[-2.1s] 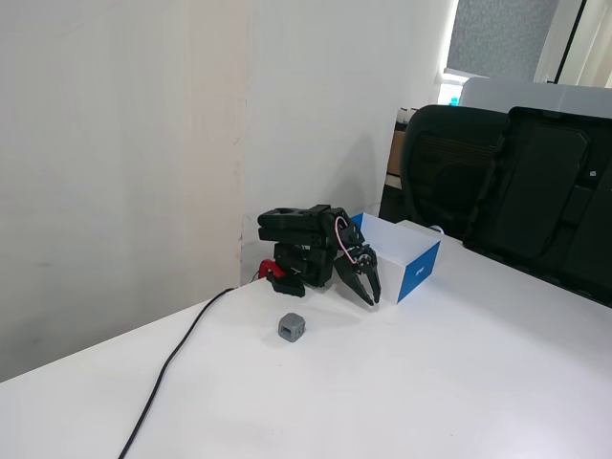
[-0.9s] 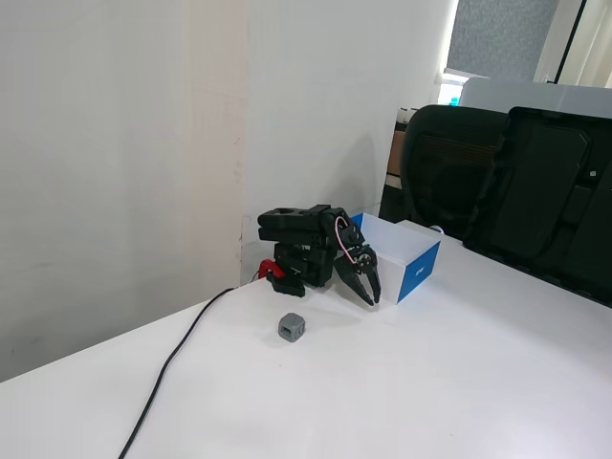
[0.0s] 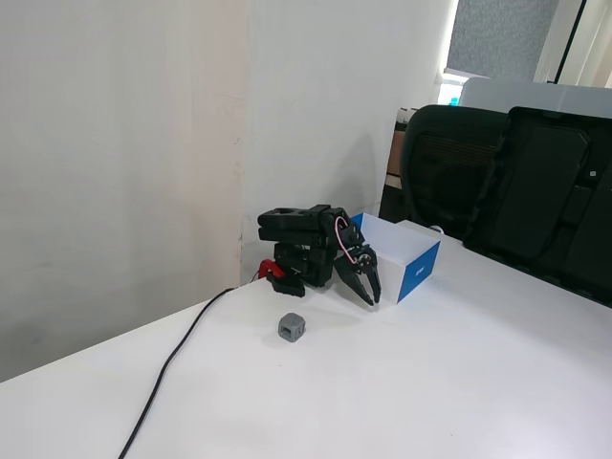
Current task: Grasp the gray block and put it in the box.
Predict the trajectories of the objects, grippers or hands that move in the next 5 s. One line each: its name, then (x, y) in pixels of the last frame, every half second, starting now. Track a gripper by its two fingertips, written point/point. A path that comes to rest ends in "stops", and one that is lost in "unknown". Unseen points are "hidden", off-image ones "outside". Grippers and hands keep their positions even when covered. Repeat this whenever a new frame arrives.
black robot gripper: (372, 305)/(377, 303) (373, 309)/(378, 306) (365, 300)/(368, 298) (345, 296)/(347, 296) (323, 293)/(322, 295) (306, 294)/(299, 299) (302, 298)/(288, 308) (306, 300)/(286, 315) (306, 304)/(283, 322) (303, 310)/(279, 330) (302, 315)/(280, 334)

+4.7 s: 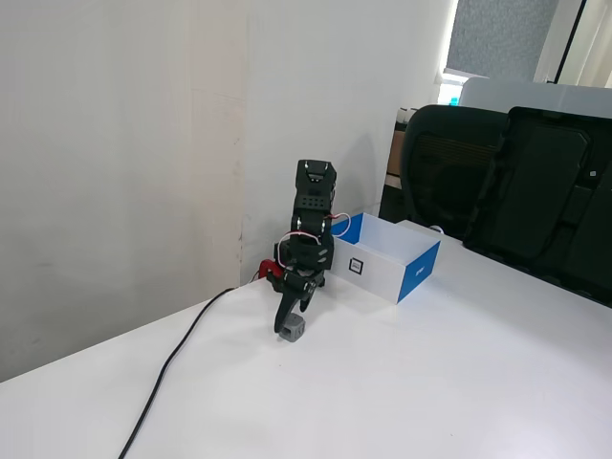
gray block: (292, 327) (292, 327) (296, 325) (304, 316) (337, 289) (371, 265) (406, 249) (433, 227) (449, 219) (461, 215) (452, 216)
black robot gripper: (302, 312)/(277, 333) (301, 317)/(281, 336) (302, 317)/(290, 331) (309, 307)/(297, 319) (338, 282)/(335, 291) (367, 260)/(373, 265) (398, 246)/(413, 249) (424, 227)/(441, 226) (439, 221)/(458, 217) (451, 219)/(471, 212) (442, 219)/(462, 213)

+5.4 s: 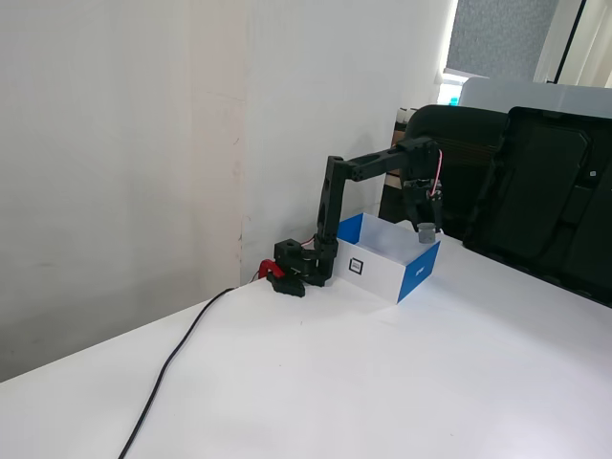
gray block: (427, 233) (407, 242) (386, 260) hidden hidden hidden hidden hidden hidden hidden hidden
black robot gripper: (418, 232)/(438, 231) (399, 240)/(418, 242) (377, 254)/(395, 260) (381, 250)/(393, 253) (384, 246)/(390, 247) (397, 244)/(403, 245) (396, 261)/(401, 261) (391, 277)/(396, 276) (385, 288)/(390, 286) (378, 298)/(383, 296) (372, 308)/(377, 306)

